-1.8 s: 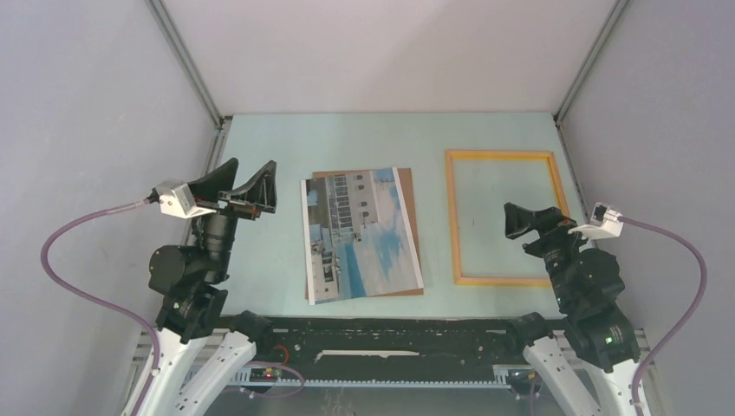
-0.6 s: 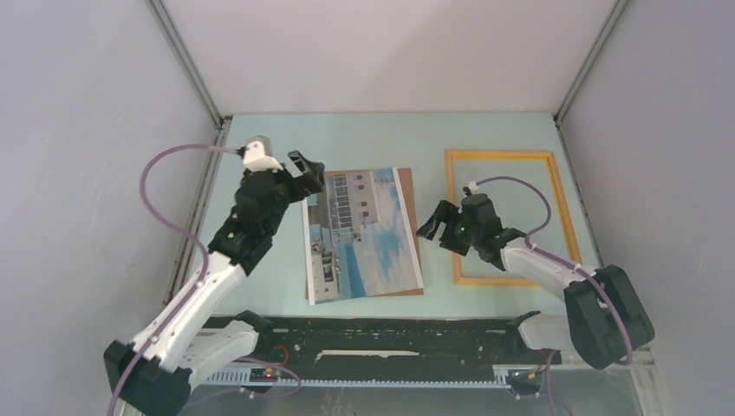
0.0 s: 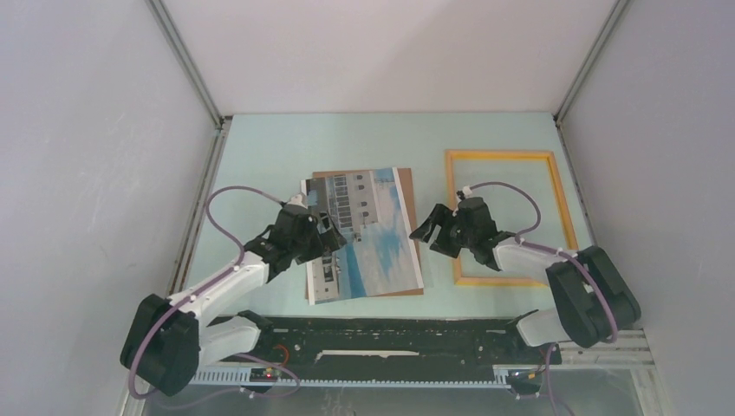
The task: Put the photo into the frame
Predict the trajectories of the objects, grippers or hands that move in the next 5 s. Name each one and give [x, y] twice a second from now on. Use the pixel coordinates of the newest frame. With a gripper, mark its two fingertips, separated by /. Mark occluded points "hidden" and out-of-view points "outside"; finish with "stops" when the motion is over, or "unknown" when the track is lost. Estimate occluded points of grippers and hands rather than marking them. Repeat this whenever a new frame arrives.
clear plastic sheet: [359, 233] [359, 233] [359, 233] [359, 233] [359, 233] [359, 233] [368, 236] [381, 249] [393, 237] [424, 217] [452, 210]
robot's left gripper: [317, 251]/[343, 241] [326, 254]/[350, 242] [330, 251]/[353, 238] [334, 246]/[356, 234] [334, 246]/[356, 234] [338, 249]/[359, 237] [327, 249]/[351, 242] [321, 244]/[339, 234] [322, 231]/[340, 222] [342, 234]/[360, 223] [354, 211]/[373, 209]
robot's right gripper: [413, 234]/[431, 245] [414, 236]/[429, 247] [411, 237]/[425, 248] [411, 239]/[424, 247] [410, 239]/[416, 249] [403, 240]/[406, 244] [417, 238]/[417, 238] [434, 254]/[434, 254] [445, 244]/[445, 244] [474, 221]/[474, 221] [511, 217]/[511, 217]

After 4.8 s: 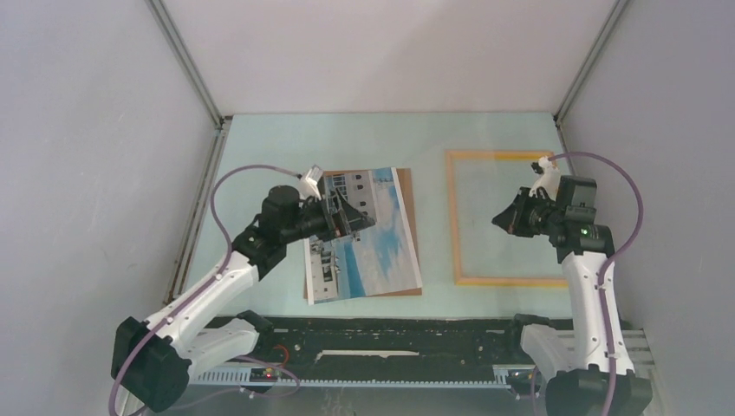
clear plastic sheet: [444, 209] [468, 211] [491, 213] [499, 214] stops
robot's right gripper: [496, 219]/[496, 219] [531, 222]/[531, 222] [546, 224]/[546, 224] [551, 226]/[551, 226] [555, 227]/[555, 227] [562, 224]/[562, 224] [562, 223]/[562, 223] [561, 220]/[561, 220] [555, 217]/[575, 223] [545, 191]/[578, 200] [439, 204]/[465, 207]

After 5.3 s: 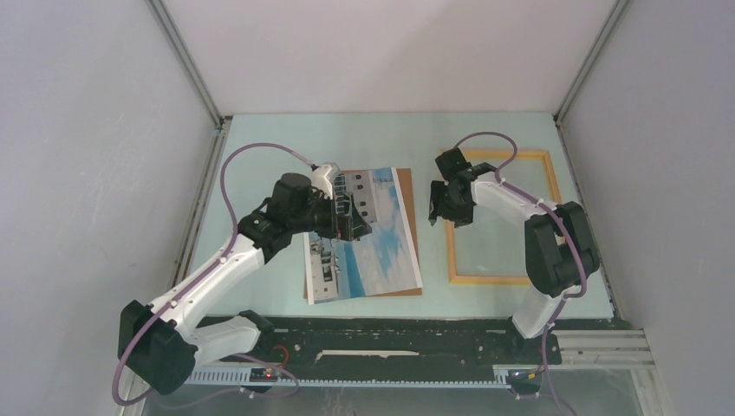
clear plastic sheet: [504, 214] [504, 214] [498, 214] [484, 213] [478, 214] stops
wooden picture frame: [504, 214] [504, 214] [498, 214] [484, 213] [478, 214] stops
robot's right gripper: [435, 223]/[456, 225] [441, 230]/[456, 232] [443, 231]/[448, 232] [423, 222]/[427, 223] [413, 214]/[436, 217] [509, 181]/[529, 197] [528, 216]/[542, 237] [534, 234]/[549, 256] [532, 244]/[545, 264] [530, 237]/[540, 254] [523, 234]/[529, 245]

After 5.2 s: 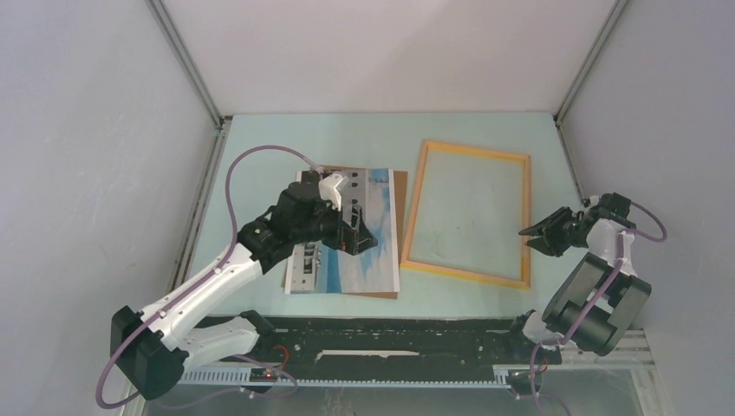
robot's left gripper: [351, 231]/[375, 240] [354, 231]/[379, 236] [382, 221]/[405, 219] [392, 215]/[412, 213] [402, 211]/[413, 211] [397, 210]/[412, 208] [399, 213]/[406, 212] stops
robot's right gripper: [521, 233]/[525, 241] [511, 227]/[515, 234] [503, 221]/[510, 231] [503, 220]/[508, 229] [504, 219]/[506, 222] [501, 219]/[501, 219] [500, 213]/[500, 213] [497, 213]/[497, 213] [495, 220]/[495, 220] [492, 220]/[492, 220] [492, 213]/[496, 219]

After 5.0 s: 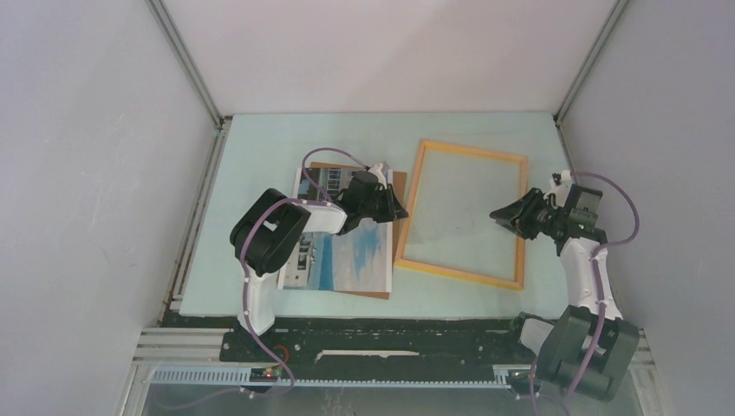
robot's left gripper: [404, 214]/[407, 214] [405, 214]/[407, 214] [405, 215]/[407, 214] [405, 214]/[407, 214] [389, 223]/[396, 221] [392, 215]/[407, 208] [392, 231]/[403, 216] [387, 234]/[401, 221] [389, 221]/[408, 213] [386, 219]/[407, 218] [392, 214]/[413, 213]
robot's right gripper: [492, 214]/[496, 219] [496, 188]/[507, 203] [494, 179]/[504, 190] [497, 188]/[499, 190] [499, 193]/[499, 193] [499, 195]/[499, 195] [489, 205]/[489, 205] [485, 222]/[485, 222] [483, 231]/[484, 233] [481, 235]/[483, 237] [480, 234]/[484, 239]

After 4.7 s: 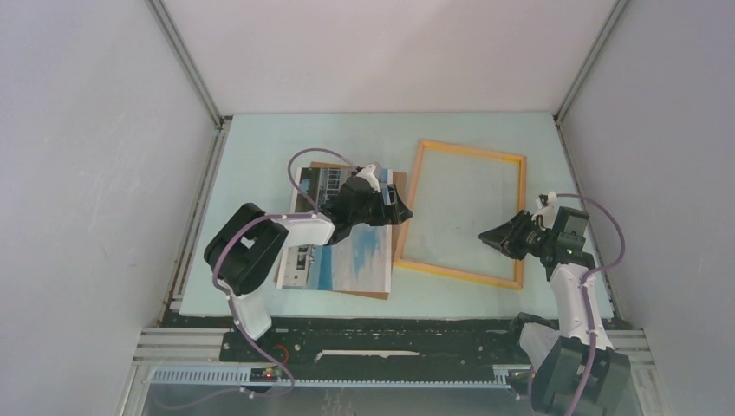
clear plastic sheet: [455, 215] [455, 214] [455, 207] [455, 199] [455, 193] [457, 196] [462, 206] stops
robot's right gripper: [481, 235]/[483, 238] [480, 233]/[485, 239] [478, 223]/[490, 237] [481, 196]/[491, 208] [474, 178]/[481, 185] [487, 192]/[487, 192] [499, 226]/[499, 226] [506, 221]/[506, 221] stops

